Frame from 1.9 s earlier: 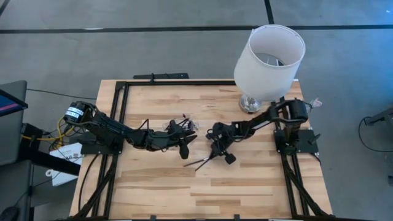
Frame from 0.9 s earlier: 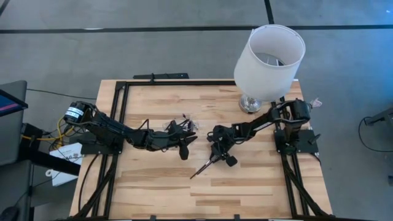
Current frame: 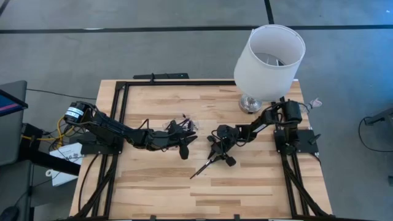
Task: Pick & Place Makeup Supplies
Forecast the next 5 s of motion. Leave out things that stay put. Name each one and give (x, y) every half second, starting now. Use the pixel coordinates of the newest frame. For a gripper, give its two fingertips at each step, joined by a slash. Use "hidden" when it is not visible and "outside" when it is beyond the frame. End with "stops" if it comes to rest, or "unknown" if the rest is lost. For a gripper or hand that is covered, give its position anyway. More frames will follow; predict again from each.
black makeup brush with silver ferrule: (201, 169) (201, 169) (201, 169) (201, 169) (201, 169) (201, 169) (201, 169) (200, 168) (202, 164) (204, 159) (203, 159)
robot's left gripper: (196, 133)/(197, 136) (196, 133)/(197, 136) (196, 133)/(197, 136) (196, 133)/(197, 136) (196, 133)/(197, 136) (196, 133)/(197, 136) (196, 133)/(197, 136) (196, 133)/(197, 136) (197, 137)/(198, 140) (209, 156)/(210, 159) (206, 156)/(207, 159)
robot's right gripper: (213, 165)/(211, 162) (213, 161)/(212, 159) (214, 160)/(212, 158) (220, 160)/(219, 158) (218, 162)/(217, 160) (216, 163)/(215, 161) (214, 166)/(213, 163) (212, 166)/(210, 163) (211, 163)/(211, 163) (212, 157)/(212, 157) (208, 158)/(208, 157)

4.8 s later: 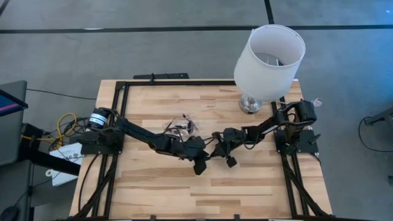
black makeup brush with silver ferrule: (203, 159) (203, 158) (203, 158) (205, 155) (206, 152) (193, 137) (188, 139) (187, 140) (186, 141) stops
thin black makeup brush: (204, 159) (204, 158) (204, 158) (206, 155) (207, 151) (193, 137) (188, 139) (188, 139) (190, 131) (192, 124) (193, 120)
robot's left gripper: (208, 155)/(209, 158) (204, 157)/(206, 160) (205, 157)/(206, 159) (205, 157)/(205, 157) (205, 155)/(205, 156) (194, 138)/(194, 139) (191, 139)/(191, 139) (191, 140)/(191, 140) (190, 140)/(190, 141) (188, 130)/(189, 134) (187, 130)/(189, 134)
robot's right gripper: (210, 157)/(210, 157) (208, 156)/(208, 156) (209, 157)/(209, 157) (209, 157)/(209, 157) (211, 153)/(209, 148) (222, 148)/(220, 142) (198, 138)/(197, 132) (191, 142)/(189, 136) (190, 140)/(190, 139) (194, 128)/(194, 128) (192, 118)/(192, 118)

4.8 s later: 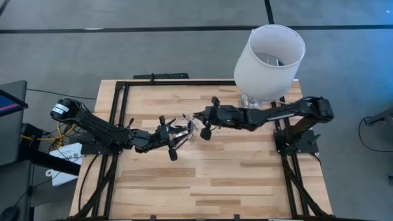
black makeup brush with silver ferrule: (184, 142) (184, 142) (183, 143) (183, 143) (183, 143) (183, 143) (182, 143) (184, 147) (186, 151) (185, 144) (187, 145)
robot's left gripper: (187, 130)/(189, 133) (187, 130)/(189, 134) (189, 135)/(189, 139) (192, 155)/(193, 159) (186, 148)/(188, 151) (181, 143)/(183, 146) (179, 142)/(181, 144) (178, 146)/(178, 146) (185, 153)/(185, 153) (183, 144)/(183, 144) (187, 145)/(187, 145)
robot's right gripper: (193, 116)/(194, 116) (192, 119)/(193, 118) (191, 120)/(193, 116) (189, 128)/(190, 122) (204, 124)/(205, 118) (202, 123)/(203, 116) (202, 122)/(204, 116) (204, 123)/(205, 117) (222, 137)/(223, 131) (221, 144)/(221, 139) (204, 147)/(202, 139)

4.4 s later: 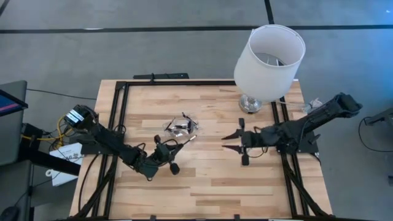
black makeup brush with silver ferrule: (185, 144) (187, 145) (189, 146) (191, 143) (193, 134) (195, 126) (193, 122) (185, 125) stops
robot's left gripper: (183, 146)/(183, 146) (186, 144)/(186, 144) (187, 148)/(187, 148) (186, 147)/(186, 148) (186, 147)/(187, 148) (180, 138)/(183, 141) (181, 135)/(183, 139) (174, 135)/(176, 138) (172, 133)/(175, 136) (145, 113)/(148, 116) (146, 160)/(143, 165)
robot's right gripper: (222, 145)/(222, 139) (209, 146)/(208, 139) (195, 153)/(191, 146) (194, 149)/(192, 145) (192, 146)/(192, 145) (193, 134)/(193, 134) (189, 123)/(189, 122) (184, 128)/(184, 126) (185, 127)/(185, 120) (221, 120)/(222, 111) (245, 136)/(244, 129)

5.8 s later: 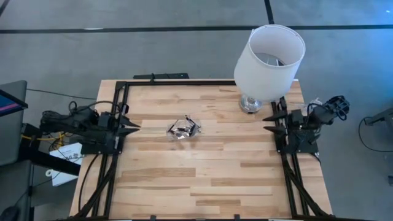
robot's left gripper: (141, 128)/(141, 129) (151, 134)/(150, 136) (151, 136)/(150, 138) (149, 137)/(149, 138) (156, 140)/(156, 141) stops
robot's right gripper: (264, 127)/(263, 121) (263, 129)/(261, 123) (258, 133)/(257, 127) (254, 135)/(254, 129) (250, 139)/(249, 133) stops

